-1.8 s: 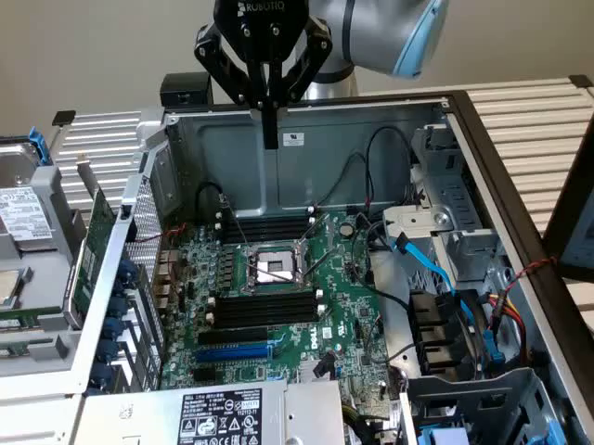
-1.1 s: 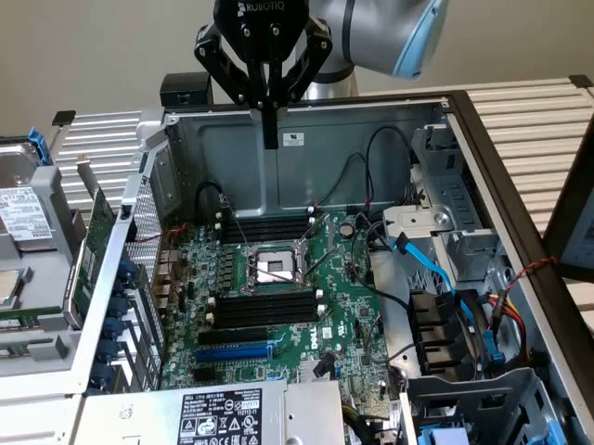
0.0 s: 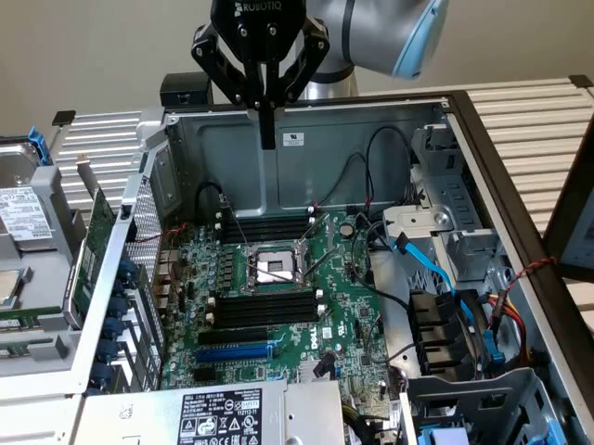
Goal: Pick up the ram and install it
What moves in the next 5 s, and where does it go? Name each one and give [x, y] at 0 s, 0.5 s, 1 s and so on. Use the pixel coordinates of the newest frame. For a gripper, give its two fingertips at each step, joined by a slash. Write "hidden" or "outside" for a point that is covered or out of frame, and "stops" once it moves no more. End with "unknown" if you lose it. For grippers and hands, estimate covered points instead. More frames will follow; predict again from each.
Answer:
black Robotiq two-finger gripper: [265, 148]/[272, 148] [248, 150]/[255, 150] [228, 152]/[235, 151] [206, 154]/[213, 153] [184, 155]/[191, 155] [162, 157]/[168, 157] [139, 159]/[146, 159] [116, 161]/[123, 161] [93, 163]/[101, 163] [71, 165]/[78, 165] [48, 169]/[56, 168]

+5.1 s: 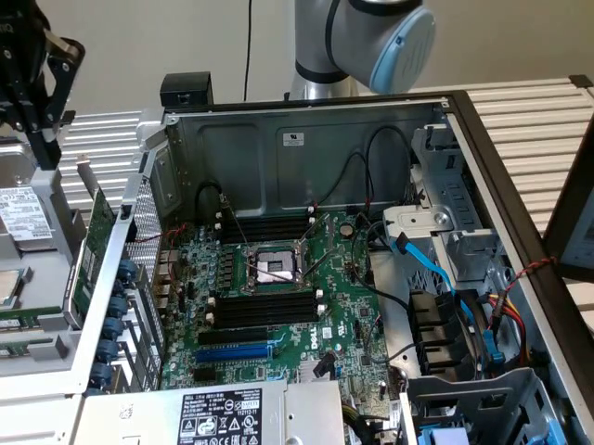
black Robotiq two-finger gripper: [44, 170]/[51, 169] [27, 173]/[34, 173] [9, 177]/[16, 177] outside outside outside outside outside outside outside outside

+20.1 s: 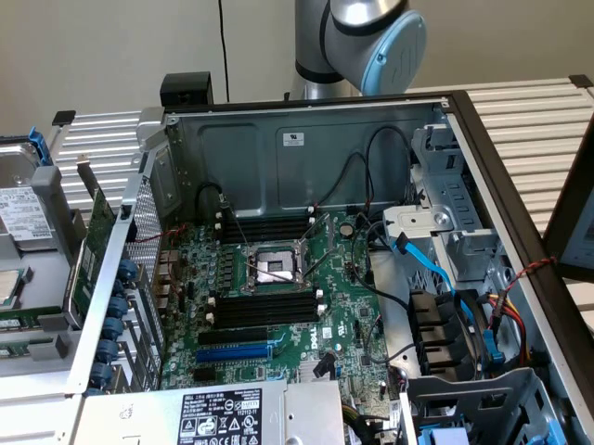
black Robotiq two-finger gripper: outside outside outside outside [0, 323]/[4, 298] [0, 328]/[6, 302] [1, 335]/[10, 308] [4, 341]/[14, 314] [8, 347]/[19, 320] [12, 352]/[22, 325] [14, 355]/[24, 328]

